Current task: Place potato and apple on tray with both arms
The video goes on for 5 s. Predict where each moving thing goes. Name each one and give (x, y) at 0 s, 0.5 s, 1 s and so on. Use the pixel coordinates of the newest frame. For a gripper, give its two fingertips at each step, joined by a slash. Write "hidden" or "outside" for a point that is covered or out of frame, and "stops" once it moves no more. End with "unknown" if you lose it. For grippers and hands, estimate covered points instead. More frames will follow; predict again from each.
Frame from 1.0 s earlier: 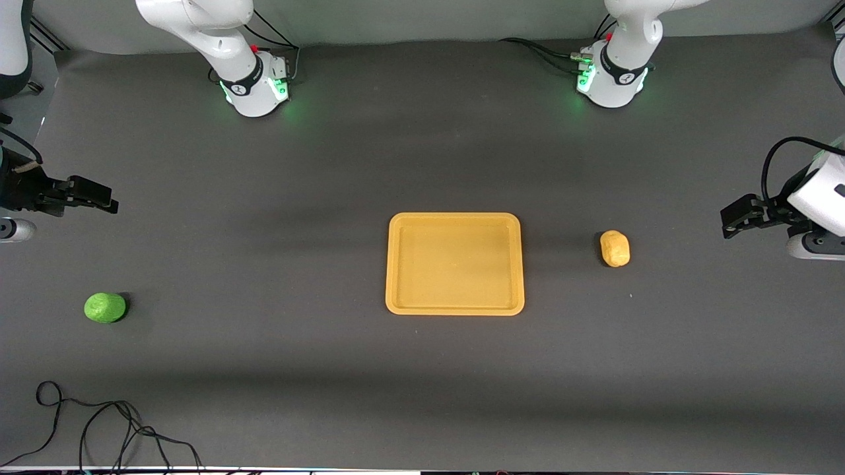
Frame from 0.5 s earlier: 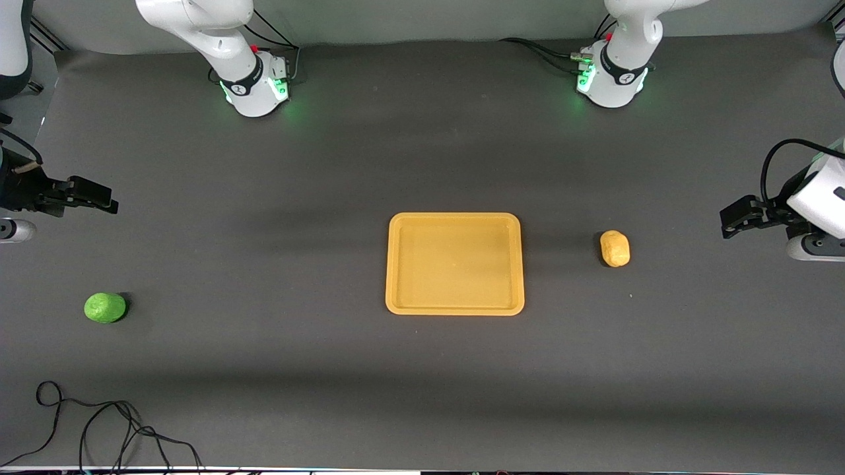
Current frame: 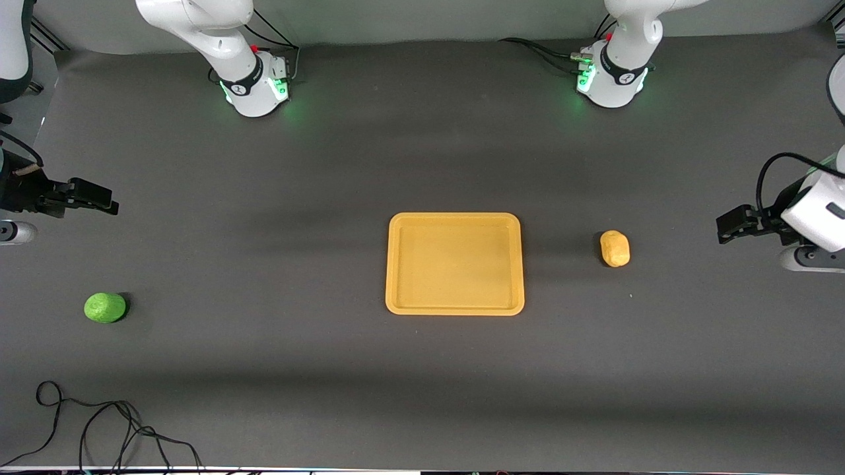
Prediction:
yellow potato: (615, 248) (615, 248) (615, 248) (615, 248) hidden hidden hidden (538, 244) (512, 249) hidden hidden
green apple: (104, 307) (104, 307) (104, 307) (104, 307) (104, 307) (104, 307) (104, 307) (104, 307) (99, 308) (75, 310) (51, 312)
robot's left gripper: (723, 238)/(781, 239) (659, 244)/(706, 248) (599, 255)/(638, 260) (587, 240)/(622, 243) (591, 237)/(627, 244) (592, 229)/(624, 237) (583, 241)/(607, 246) (519, 252)/(543, 250) (493, 258)/(516, 254) (486, 257)/(509, 254) (487, 266)/(522, 262)
robot's right gripper: (65, 212)/(114, 210) (64, 213)/(113, 210) (63, 219)/(112, 217) (61, 230)/(109, 229) outside/(40, 237) outside/(18, 246) (35, 286)/(72, 283) (73, 299)/(105, 296) (83, 304)/(115, 302) (92, 310)/(115, 307) (53, 320)/(81, 314)

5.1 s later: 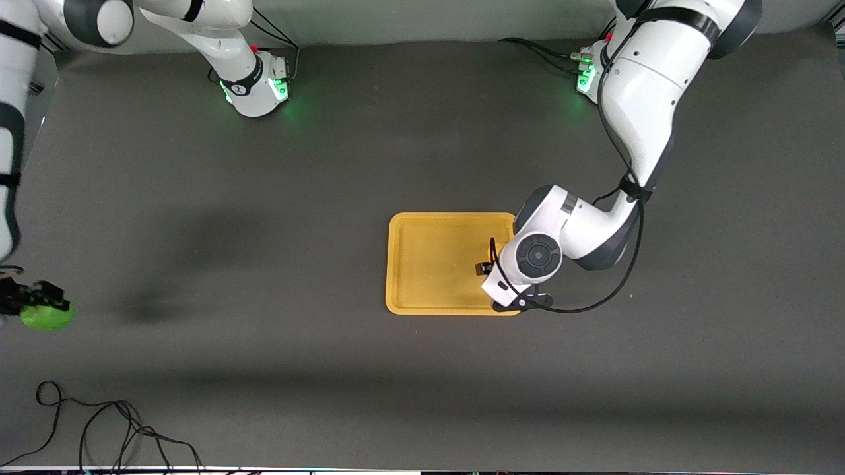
green apple: (46, 313) (59, 269) (205, 252) (394, 229) (446, 244) (448, 261) stops
robot's left gripper: (488, 269)/(523, 264) (564, 272)/(608, 268) (713, 239)/(768, 247) (732, 208)/(789, 207) (728, 209)/(785, 208) (738, 216)/(796, 216) (724, 219)/(781, 222) (717, 228)/(772, 232) (712, 230)/(766, 234) stops
robot's right gripper: (37, 312)/(66, 306) (34, 264)/(66, 259) (199, 248)/(232, 247) (391, 217)/(422, 223) (436, 246)/(462, 252) (434, 263)/(459, 269) (429, 254)/(465, 263) (331, 207)/(378, 219) (166, 203)/(212, 212) (87, 195)/(131, 201) (67, 199)/(113, 204)

